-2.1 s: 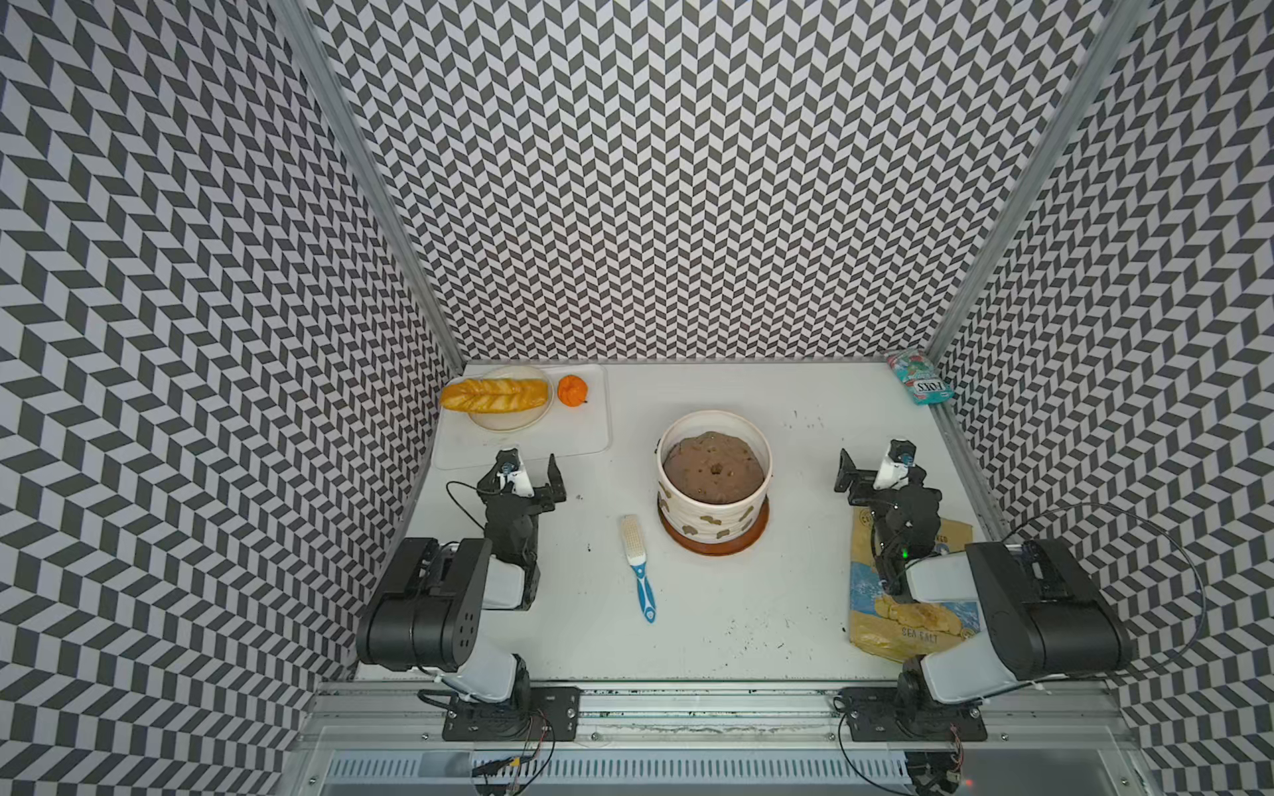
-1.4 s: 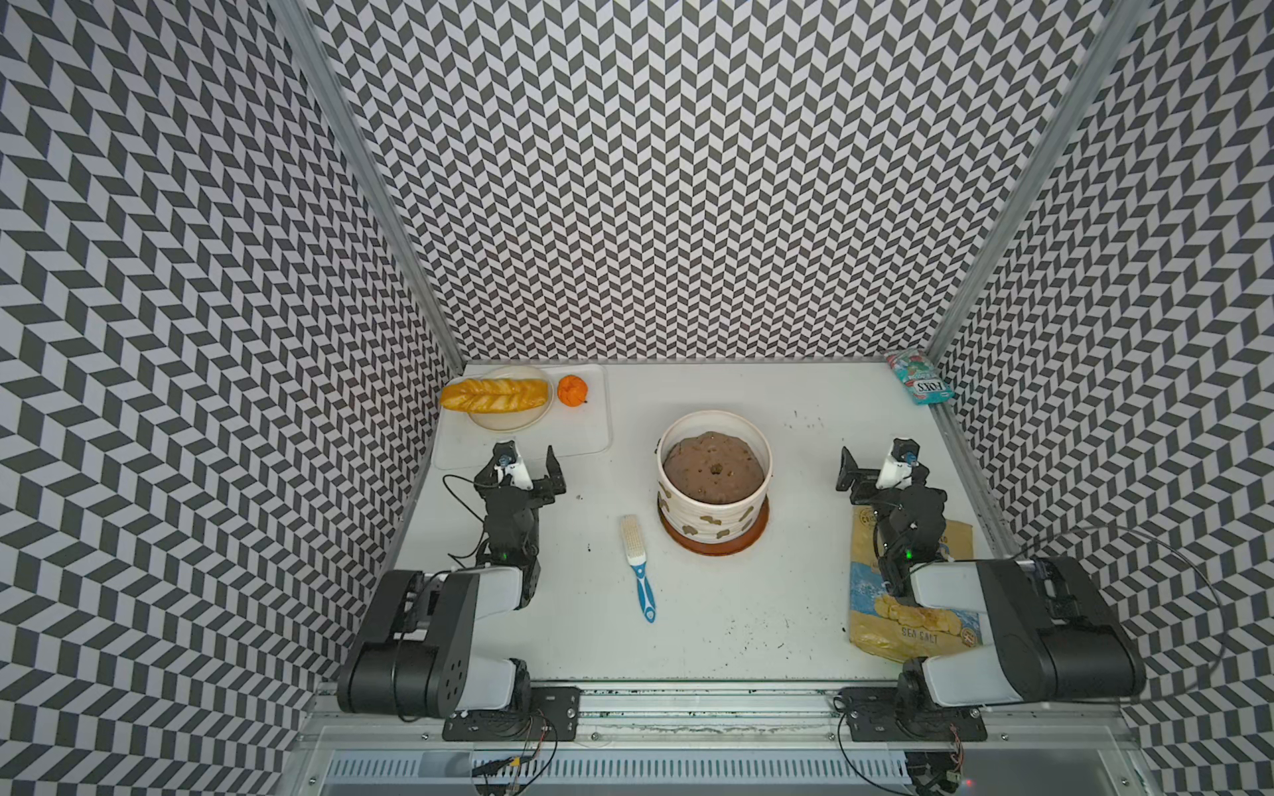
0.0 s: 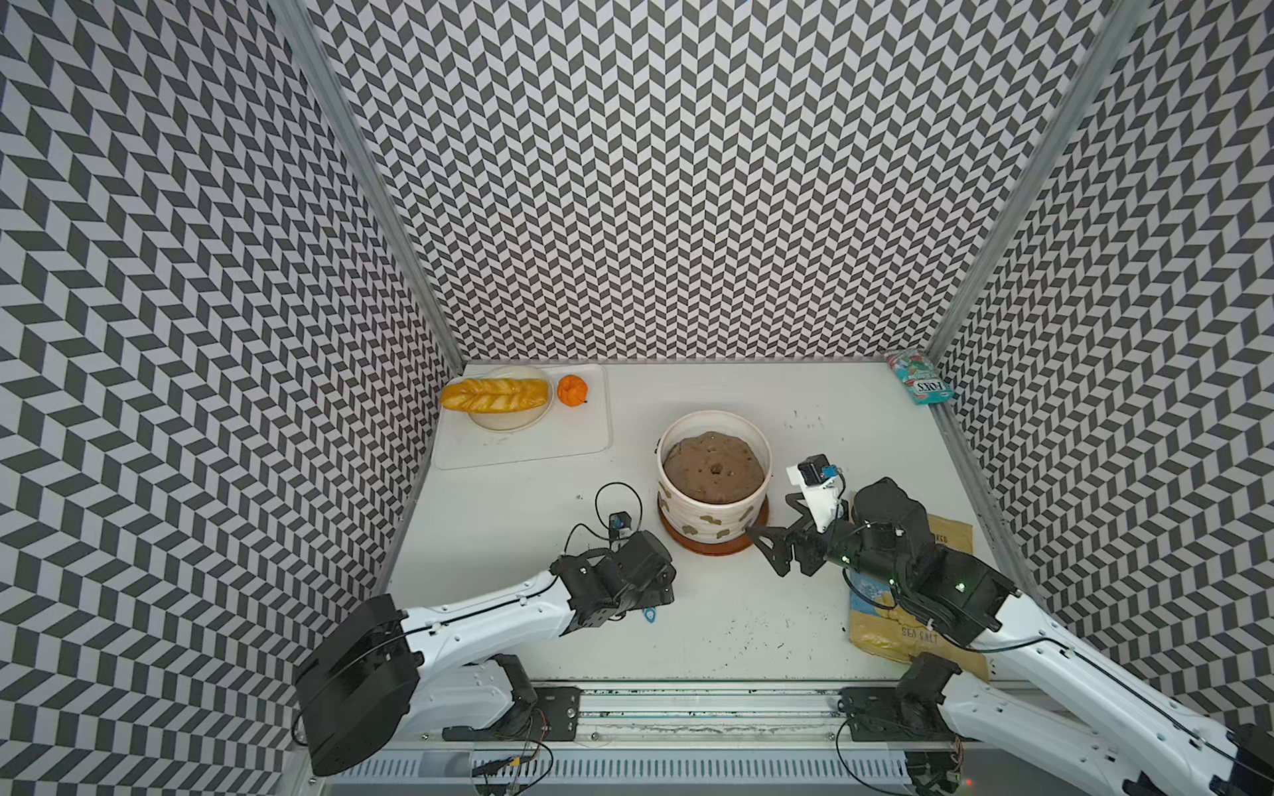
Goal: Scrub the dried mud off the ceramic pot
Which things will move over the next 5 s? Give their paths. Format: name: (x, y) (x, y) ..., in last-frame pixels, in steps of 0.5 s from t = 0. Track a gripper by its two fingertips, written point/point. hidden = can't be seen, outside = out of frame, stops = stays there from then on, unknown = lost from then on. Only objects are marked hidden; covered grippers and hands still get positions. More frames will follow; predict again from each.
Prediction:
white brush with blue handle: (637, 567) (637, 567) (633, 563) (625, 552) (637, 506) (654, 452) (665, 421) (667, 424) (678, 419) stops
left gripper: (635, 593)/(667, 585) (637, 583)/(661, 579) (631, 577)/(647, 577) (621, 567)/(635, 567) (635, 520)/(648, 521) (655, 464)/(666, 465) (669, 430)/(679, 433) (673, 432)/(685, 436) (673, 418)/(683, 422) (673, 404)/(681, 408) (671, 407)/(680, 413)
right gripper: (746, 529)/(780, 573) (757, 537)/(782, 577) (757, 539)/(782, 579) (745, 528)/(776, 572) (719, 509)/(748, 552) (690, 490)/(715, 528) (676, 475)/(697, 511) (685, 468)/(703, 503) (707, 447)/(705, 473) (729, 426)/(707, 442) (723, 432)/(706, 454)

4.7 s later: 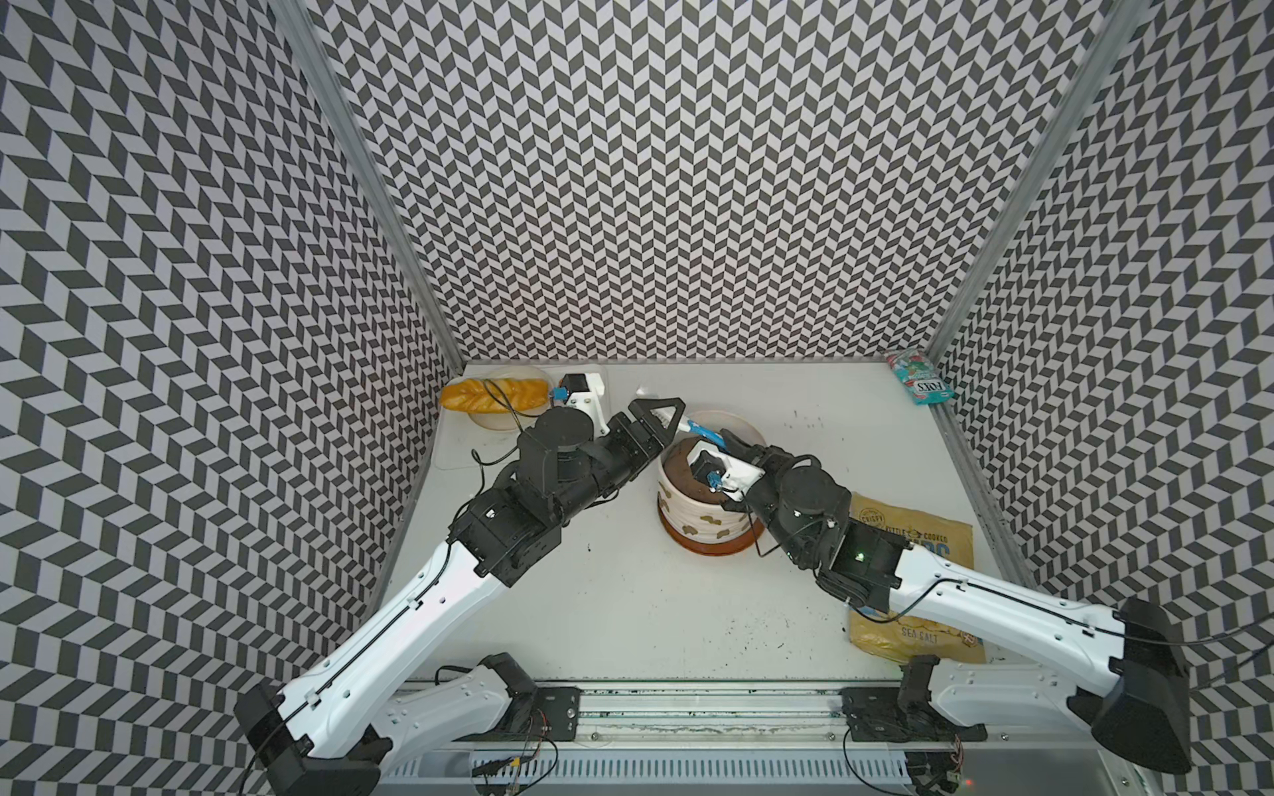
white brush with blue handle: (685, 422) (683, 422) (682, 419) (680, 415) (679, 410) (689, 410) (699, 410) (705, 414) (709, 418) stops
left gripper: (677, 400)/(685, 406) (667, 412)/(677, 418) (661, 406)/(669, 412) (655, 402)/(662, 408) (651, 402)/(659, 407) (661, 404)/(668, 409) (671, 406)/(677, 412) (674, 414)/(682, 421) (676, 419)/(684, 427) (675, 416)/(683, 424) (672, 410)/(679, 418)
right gripper: (721, 430)/(705, 448) (725, 434)/(707, 458) (730, 431)/(710, 462) (745, 418)/(721, 455) (780, 384)/(752, 416) (756, 406)/(738, 426) (733, 428)/(725, 436) stops

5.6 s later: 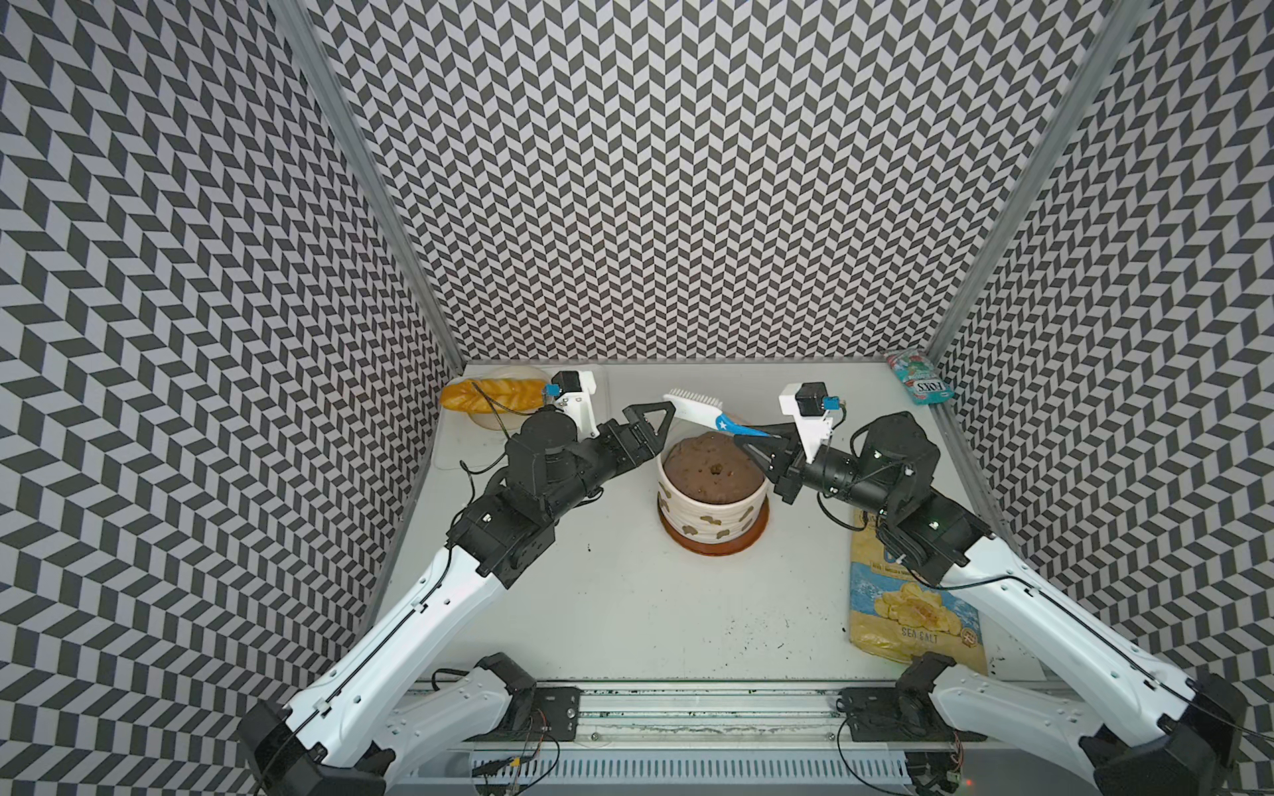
white brush with blue handle: (721, 422) (718, 430) (714, 446) (708, 455) (702, 457) stops
right gripper: (742, 428)/(735, 438) (741, 439)/(733, 449) (736, 455)/(727, 463) (730, 467)/(721, 475) (726, 472)/(718, 480) (724, 472)/(716, 481) (722, 472)/(714, 481) (721, 474)/(713, 484) (724, 480)/(715, 489) stops

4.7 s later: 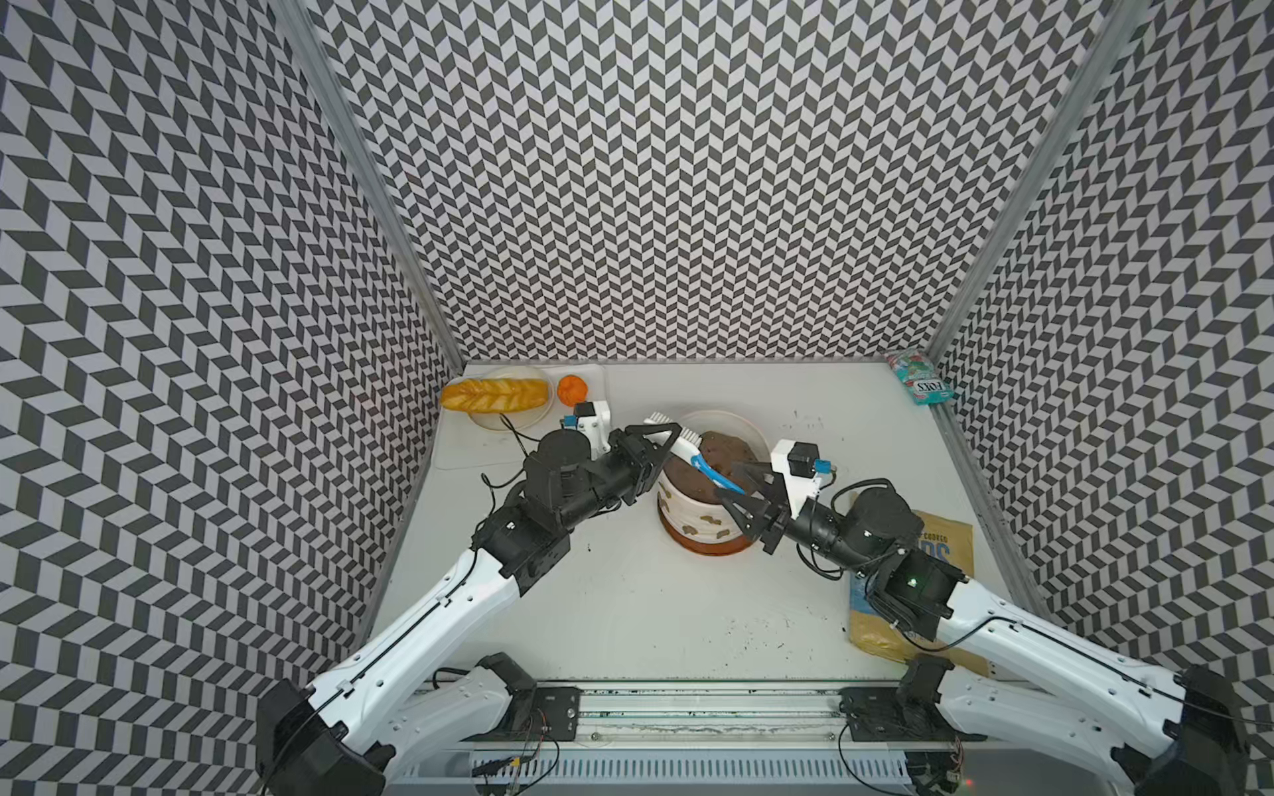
white brush with blue handle: (699, 462) (699, 462) (699, 460) (709, 461) (720, 476) (732, 495) (735, 514) (725, 535) (725, 534) (727, 539) (715, 551)
left gripper: (673, 424)/(681, 430) (673, 424)/(681, 430) (673, 424)/(681, 430) (674, 421)/(682, 428) (670, 437)/(681, 439) (664, 459)/(678, 453) (660, 473)/(676, 464) stops
right gripper: (727, 488)/(717, 496) (723, 486)/(713, 494) (717, 478)/(709, 488) (727, 471)/(719, 479) (739, 481)/(732, 490) (752, 495)/(746, 504) (756, 511)/(750, 521) (745, 531)/(739, 541) (744, 532)/(738, 542) (741, 537)/(735, 547) (729, 551)/(723, 559)

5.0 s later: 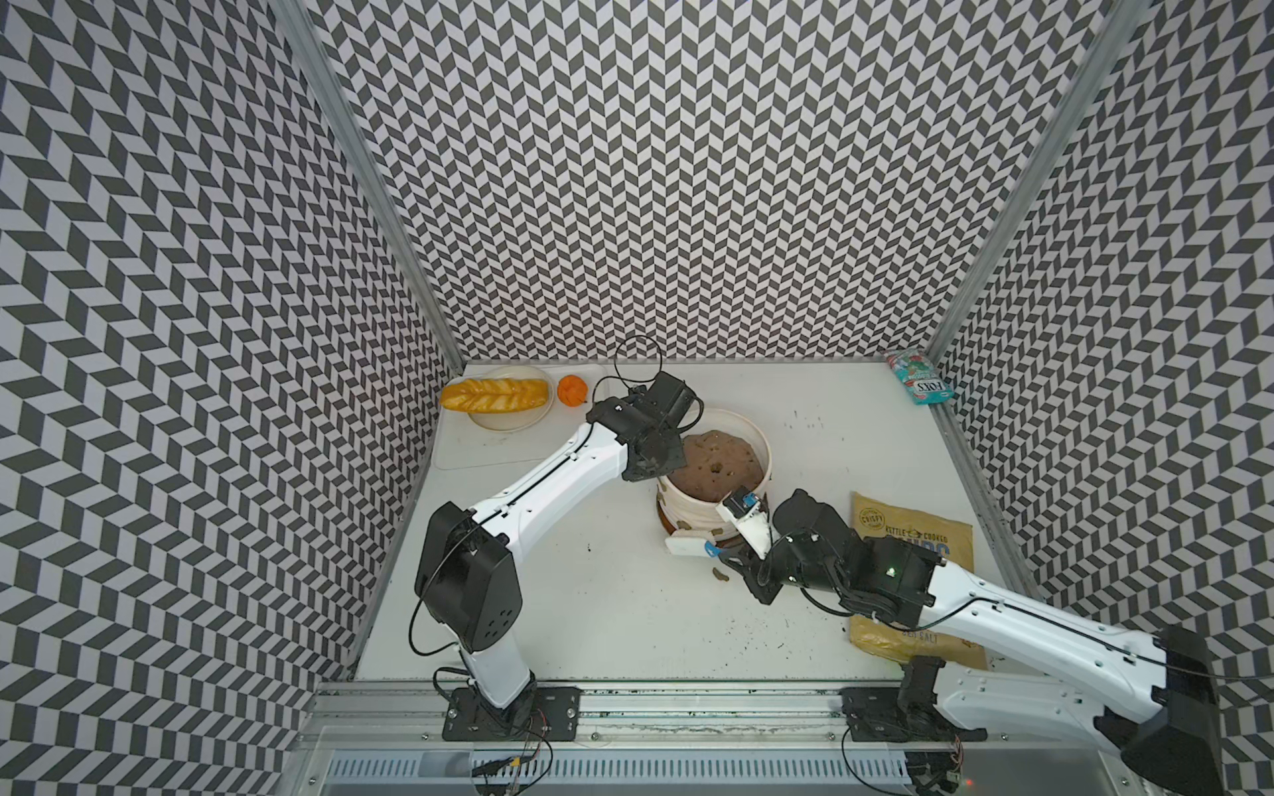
white brush with blue handle: (715, 551) (707, 547) (710, 555) (713, 551) (716, 540) (710, 533) (705, 526) (708, 525) (717, 528) stops
right gripper: (729, 551)/(723, 559) (721, 553)/(713, 561) (722, 559)/(714, 567) (729, 554)/(721, 562) (730, 538)/(724, 548) (725, 530)/(719, 540) (720, 522)/(714, 532) (723, 521)/(718, 531) (731, 523)/(726, 533) stops

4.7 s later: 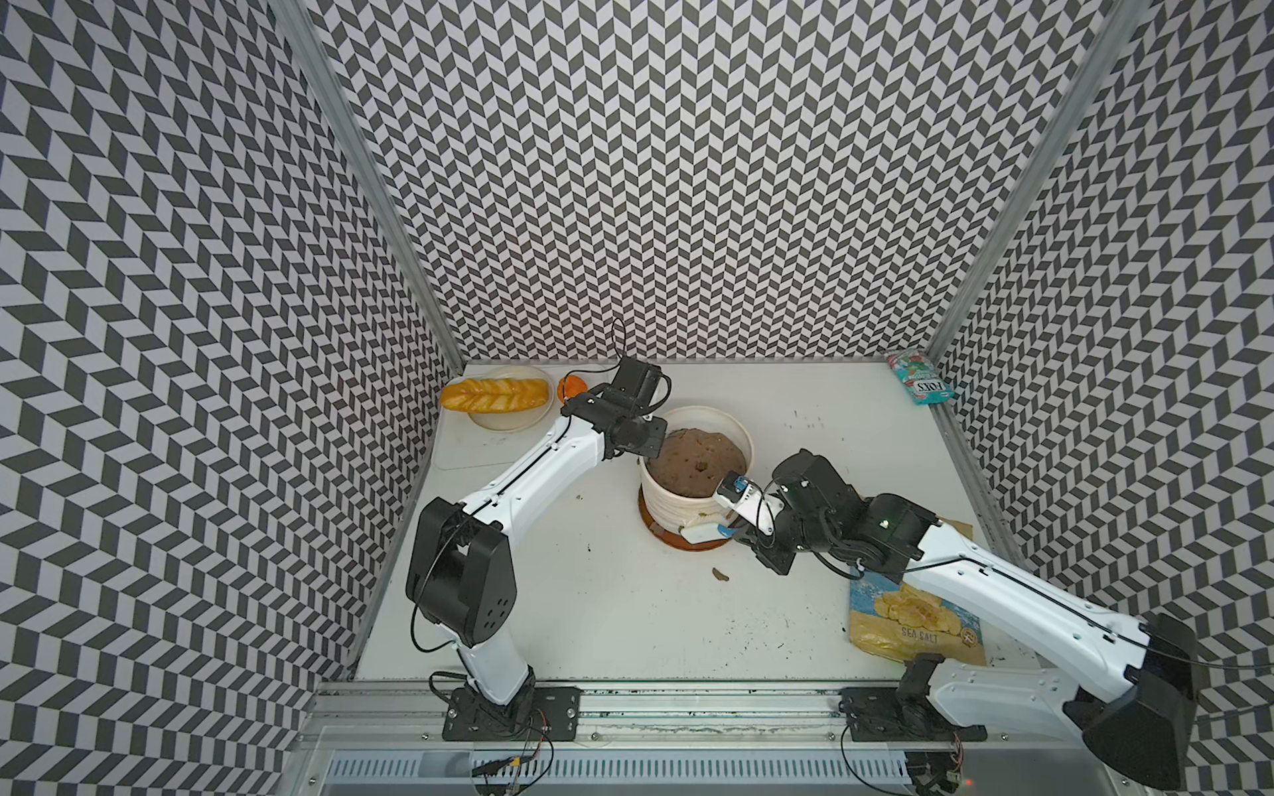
white brush with blue handle: (729, 531) (719, 531) (709, 531) (729, 532) (743, 536) (709, 545) stops
left gripper: (641, 450)/(655, 454) (641, 450)/(655, 454) (641, 450)/(655, 454) (641, 450)/(655, 454) (641, 449)/(654, 453) (638, 443)/(650, 450) (641, 433)/(653, 439) (641, 425)/(654, 425) (631, 436)/(645, 428) (639, 468)/(661, 466) (639, 474)/(661, 472)
right gripper: (742, 525)/(739, 535) (732, 525)/(728, 535) (721, 525)/(717, 535) (741, 527)/(736, 537) (757, 531)/(753, 541) (731, 540)/(727, 550) (722, 541)/(718, 551) (722, 540)/(718, 550) (727, 541)/(723, 551) stops

